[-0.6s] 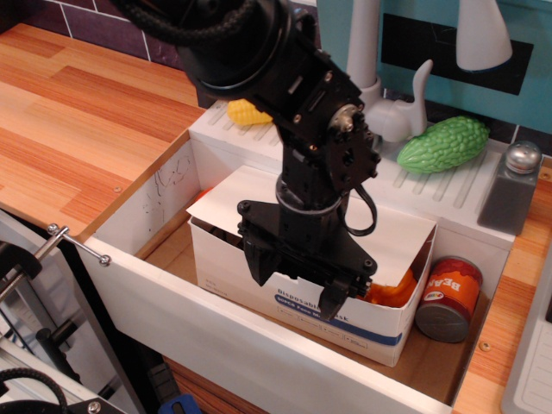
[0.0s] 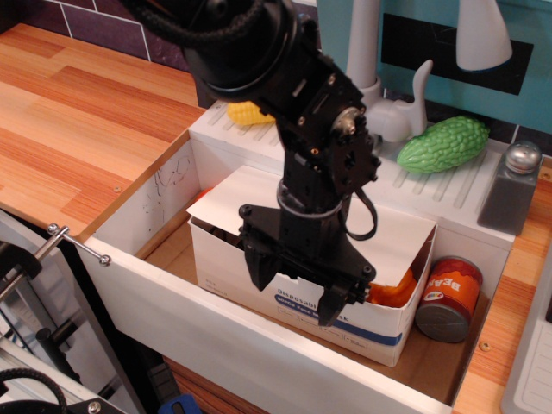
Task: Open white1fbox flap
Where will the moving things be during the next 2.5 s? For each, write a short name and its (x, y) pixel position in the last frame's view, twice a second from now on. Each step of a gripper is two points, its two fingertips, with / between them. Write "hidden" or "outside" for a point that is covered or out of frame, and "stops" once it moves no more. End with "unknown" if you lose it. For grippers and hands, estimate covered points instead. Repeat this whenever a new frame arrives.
white cardboard box flap: (316, 221) (316, 221) (316, 221) (316, 219) (316, 210) (334, 171)
black robot gripper: (260, 289)/(323, 324) (264, 285)/(325, 320) (271, 287)/(330, 320) (270, 280)/(328, 311) (273, 256)/(328, 285) (290, 186)/(343, 210)

